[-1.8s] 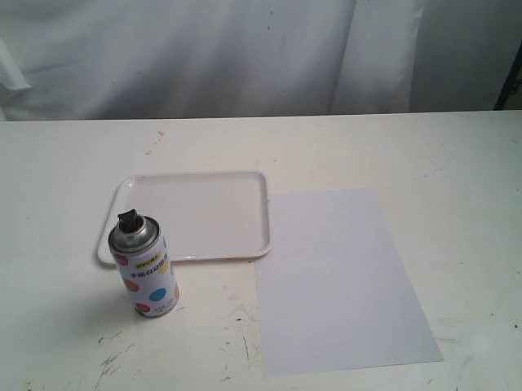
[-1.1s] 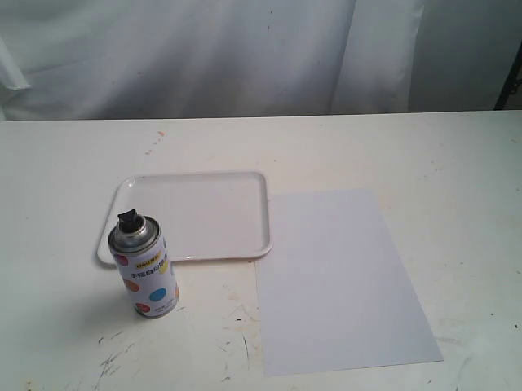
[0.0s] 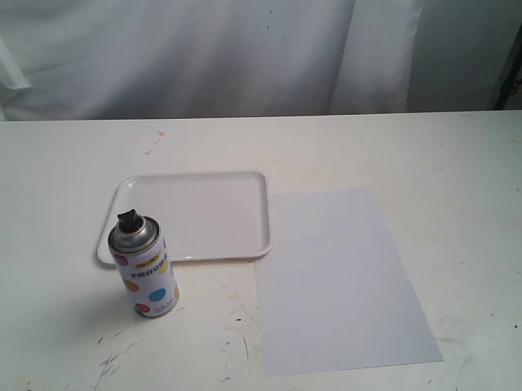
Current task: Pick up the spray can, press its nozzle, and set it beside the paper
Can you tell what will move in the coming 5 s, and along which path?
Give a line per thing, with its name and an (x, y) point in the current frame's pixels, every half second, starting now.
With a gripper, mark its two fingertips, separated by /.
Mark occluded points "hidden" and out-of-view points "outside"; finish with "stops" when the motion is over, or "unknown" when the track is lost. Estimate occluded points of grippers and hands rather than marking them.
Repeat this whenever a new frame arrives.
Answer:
robot's left gripper: outside outside outside (14, 142)/(14, 142) (54, 254)/(54, 254) (80, 257)/(80, 257) (66, 285)/(67, 285) (56, 262)/(114, 290) (71, 254)/(125, 289) (87, 260)/(137, 298) (108, 253)/(153, 289)

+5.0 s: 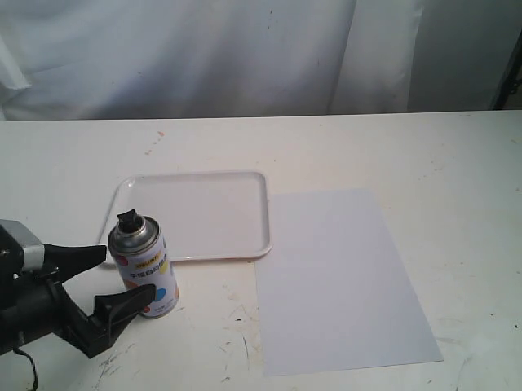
spray can with colorful dots: (144, 266) (144, 266) (144, 266) (144, 266) (144, 266) (148, 262) (151, 258) (157, 258) (154, 241) (151, 224) (159, 217)
robot's left gripper: (108, 253)/(153, 289) (132, 246)/(171, 281) (140, 248)/(176, 282) (146, 235)/(180, 270) (149, 234)/(183, 270) (158, 235)/(192, 274) (166, 224)/(190, 252) (171, 231)/(191, 258) (148, 197)/(173, 224) (160, 205)/(188, 237) (174, 186)/(204, 221)

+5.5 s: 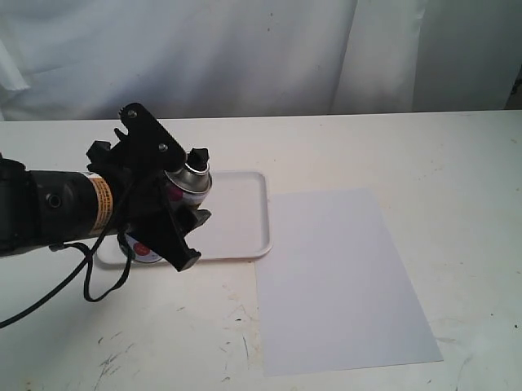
spray can with colorful dots: (168, 209) (184, 210) (188, 191) (213, 190) (221, 192) hidden hidden hidden hidden hidden hidden
robot's left gripper: (174, 183)/(205, 218) (197, 184)/(227, 221) (192, 165)/(223, 200) (218, 167)/(243, 206) (227, 163)/(250, 204) (241, 163)/(262, 202) (258, 183)/(272, 226) (274, 176)/(285, 219) (283, 174)/(294, 216) (281, 187)/(292, 228) (280, 193)/(292, 233)
robot's right gripper: outside outside outside outside (430, 200)/(430, 200) (400, 182)/(400, 182) (354, 158)/(354, 158) (323, 169)/(323, 169) (317, 181)/(317, 181) (319, 203)/(319, 203) (319, 209)/(319, 209)

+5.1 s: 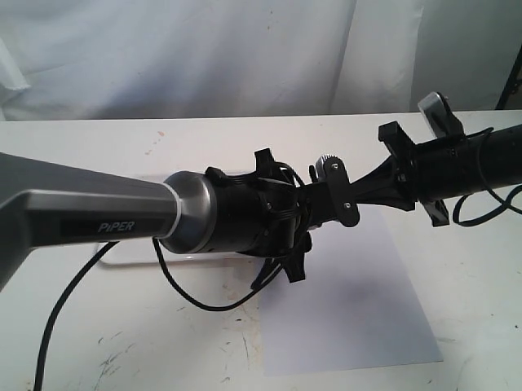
spray can with colorful dots: hidden hidden hidden hidden hidden (273, 211) (280, 186) (290, 164) (296, 148) (299, 129) (295, 107)
robot's left gripper: (280, 193)/(292, 234) (280, 194)/(292, 234) (277, 194)/(290, 234) (277, 194)/(290, 234) (277, 194)/(290, 234) (274, 200)/(290, 239) (282, 163)/(307, 202) (293, 130)/(326, 170) (288, 126)/(327, 165) (294, 106)/(337, 144) (300, 88)/(347, 125)
robot's right gripper: (317, 210)/(317, 210) (312, 211)/(312, 211) (302, 215)/(302, 215) (302, 214)/(302, 214) (302, 214)/(302, 214) (350, 192)/(350, 192) (417, 153)/(417, 153) outside outside outside outside

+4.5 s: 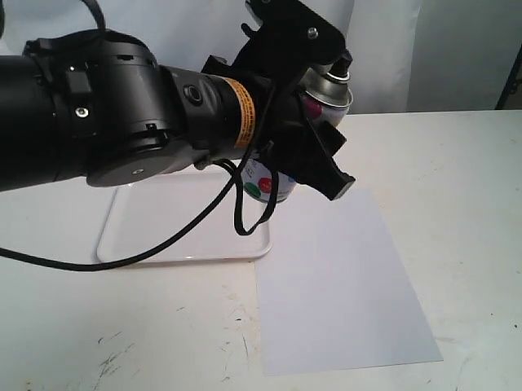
spray can with colorful dots: (299, 131) (299, 108) (251, 103) (198, 95) (163, 105) (184, 143) (205, 175) (207, 178) (207, 179) stops
robot's left gripper: (293, 107)/(336, 145) (300, 88)/(347, 125) (307, 82)/(356, 121) (197, 91)/(242, 115) (173, 88)/(210, 106) (203, 126)/(232, 142) (213, 159)/(238, 176) (213, 159)/(239, 177) (213, 161)/(238, 179) (213, 161)/(238, 178) (210, 165)/(236, 178)

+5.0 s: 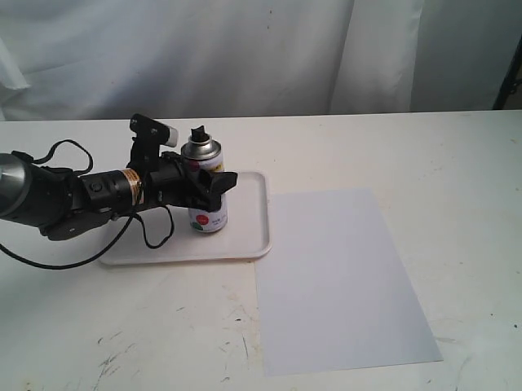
robot's left gripper: (209, 165)/(236, 178) (209, 166)/(235, 178) (213, 167)/(239, 179) (199, 152)/(240, 168) (189, 123)/(233, 145) (191, 92)/(206, 99) (144, 86)/(149, 87) (108, 110)/(108, 110) (83, 100)/(83, 100) outside outside

